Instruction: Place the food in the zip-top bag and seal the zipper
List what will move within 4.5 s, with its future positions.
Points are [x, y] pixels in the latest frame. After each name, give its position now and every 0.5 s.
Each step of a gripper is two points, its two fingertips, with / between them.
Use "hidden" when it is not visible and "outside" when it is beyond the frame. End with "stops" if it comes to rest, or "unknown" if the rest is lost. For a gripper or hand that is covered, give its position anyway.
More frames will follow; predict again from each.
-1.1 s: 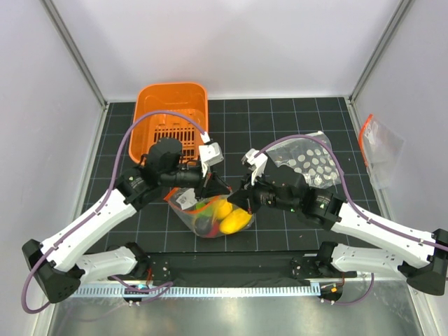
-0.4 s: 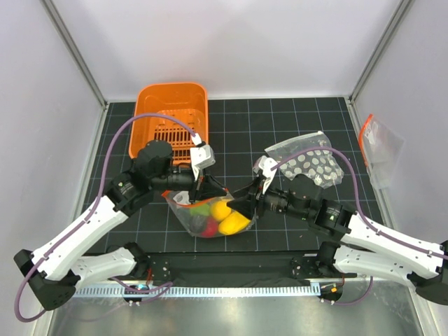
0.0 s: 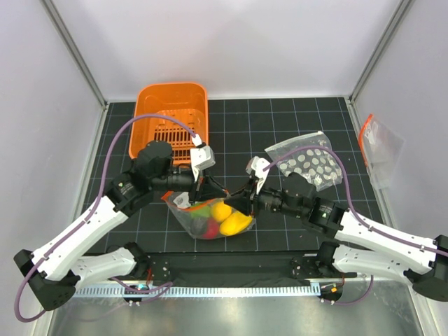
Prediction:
clear zip-top bag with orange zipper, holding toy fruit: [209, 213] [218, 210] [235, 202] [260, 192] [262, 186] [238, 180] [215, 174] [208, 173] stops
robot's left gripper: [227, 193]/[227, 194] [228, 189]/[228, 190] [227, 185]/[227, 186] [226, 182]/[226, 183] [216, 180]/[217, 180] [188, 172]/[188, 172] [152, 169]/[176, 174] [142, 176]/[169, 182] [141, 186]/[167, 191] [144, 188]/[170, 193]
robot's right gripper: [224, 201]/[226, 198] [230, 192]/[230, 192] [259, 179]/[259, 179] [302, 166]/[302, 166] [294, 165]/[294, 165] [262, 149]/[262, 149] [234, 140]/[256, 137] [268, 149]/[294, 148] [285, 173]/[311, 177] [291, 174]/[317, 179]

